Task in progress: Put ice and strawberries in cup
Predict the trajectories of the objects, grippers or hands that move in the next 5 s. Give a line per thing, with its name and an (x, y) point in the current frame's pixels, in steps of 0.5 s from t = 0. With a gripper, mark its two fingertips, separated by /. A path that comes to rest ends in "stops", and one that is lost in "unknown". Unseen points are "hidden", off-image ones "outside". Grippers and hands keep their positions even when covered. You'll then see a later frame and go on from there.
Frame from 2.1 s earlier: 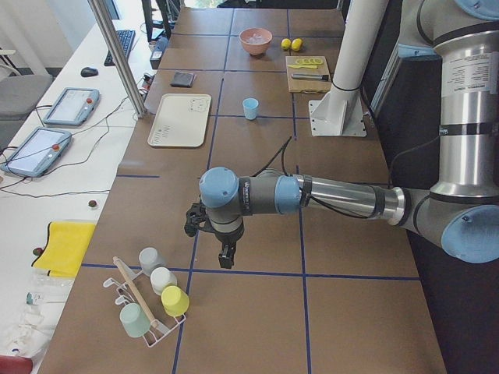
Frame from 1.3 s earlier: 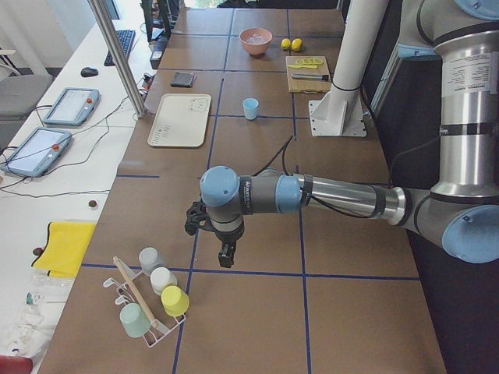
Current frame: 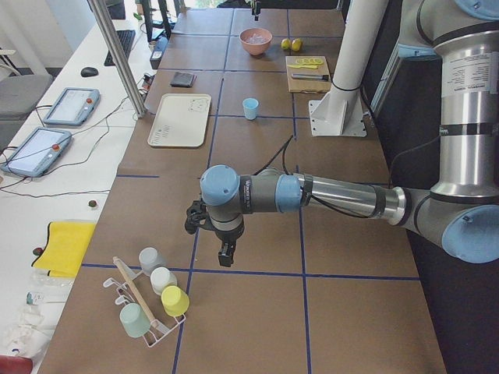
clear ice cube: (261, 41) (261, 41) (261, 41) (261, 41) (258, 38) (255, 35) (252, 32) (248, 53) (244, 77) (246, 86) (249, 93)
robot's right gripper: (256, 22)/(253, 17) (259, 33)/(257, 27) (261, 39)/(259, 33) (262, 42)/(259, 36) (262, 42)/(260, 38) (261, 40)/(260, 39) (252, 34)/(252, 33) (245, 47)/(245, 45) (243, 80)/(243, 78) (251, 95)/(251, 93) (253, 100)/(253, 98)

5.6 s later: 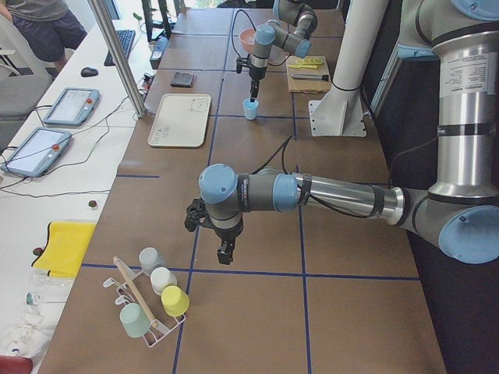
robot's right gripper: (253, 103)/(252, 95) (250, 100)/(250, 90) (244, 77)/(243, 68) (243, 48)/(240, 39) (250, 31)/(245, 24) (251, 36)/(246, 29) (253, 42)/(249, 35) (254, 43)/(250, 36) (253, 44)/(251, 38) (252, 42)/(251, 39) (249, 34)/(248, 31)

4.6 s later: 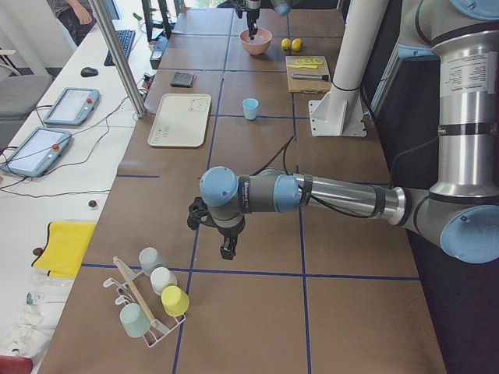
clear ice cube: (252, 39) (250, 48) (249, 58) (247, 67) (252, 90) hidden hidden hidden hidden hidden hidden
robot's right gripper: (252, 41)/(251, 38) (248, 32)/(247, 30) (243, 43)/(242, 40) (247, 69)/(247, 66) (252, 94)/(253, 90) (253, 100)/(254, 96) (252, 101)/(253, 92) (248, 90)/(248, 79) (245, 61)/(242, 52) (248, 38)/(243, 31) (252, 35)/(248, 28)

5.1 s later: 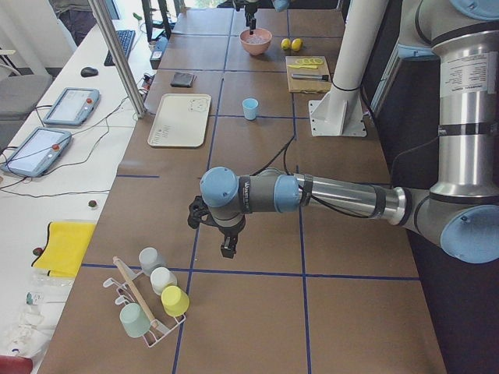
clear ice cube: (256, 38) (256, 38) (256, 38) (256, 38) (256, 38) (256, 38) (255, 38) (253, 34) (250, 30) (248, 40) (245, 50)
robot's right gripper: (251, 36)/(248, 28) (252, 38)/(249, 30) (255, 40)/(252, 32) (256, 40)/(253, 32) (256, 40)/(253, 34) (256, 41)/(254, 34) (256, 40)/(255, 37) (255, 38)/(254, 35) (250, 32)/(249, 29) (242, 31)/(242, 29) (239, 45)/(239, 42)

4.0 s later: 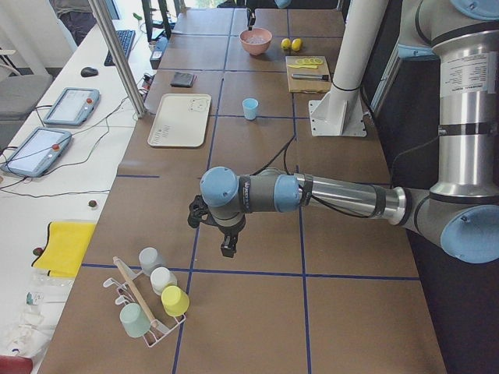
clear ice cube: (250, 30) (247, 40) (245, 51) (245, 65) (249, 84) (251, 94) (252, 101) hidden hidden hidden hidden
robot's left gripper: (233, 251)/(240, 223) (233, 249)/(240, 222) (232, 248)/(240, 221) (232, 248)/(240, 221) (232, 248)/(240, 221) (232, 248)/(240, 221) (232, 248)/(240, 221) (232, 248)/(240, 220) (229, 241)/(238, 214) (213, 226)/(224, 200) (212, 201)/(222, 178)
robot's right gripper: (250, 32)/(249, 29) (242, 31)/(241, 29) (240, 46)/(240, 44) (246, 69)/(246, 66) (250, 87)/(250, 84) (253, 97)/(254, 93) (252, 103)/(253, 99) (252, 104)/(253, 96) (245, 97)/(246, 86) (229, 71)/(227, 61) (221, 31)/(217, 22)

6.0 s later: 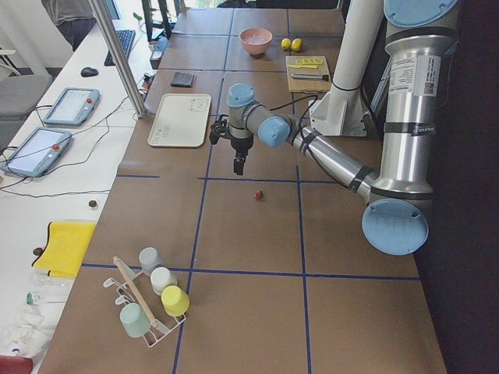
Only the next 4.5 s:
robot's left gripper: (240, 175)/(245, 157) (243, 182)/(247, 165) (250, 195)/(253, 177) (254, 199)/(256, 182) (257, 202)/(258, 185) (257, 202)/(259, 187) (258, 195)/(258, 189) (262, 172)/(262, 166) (262, 145)/(263, 139) (249, 125)/(250, 120)

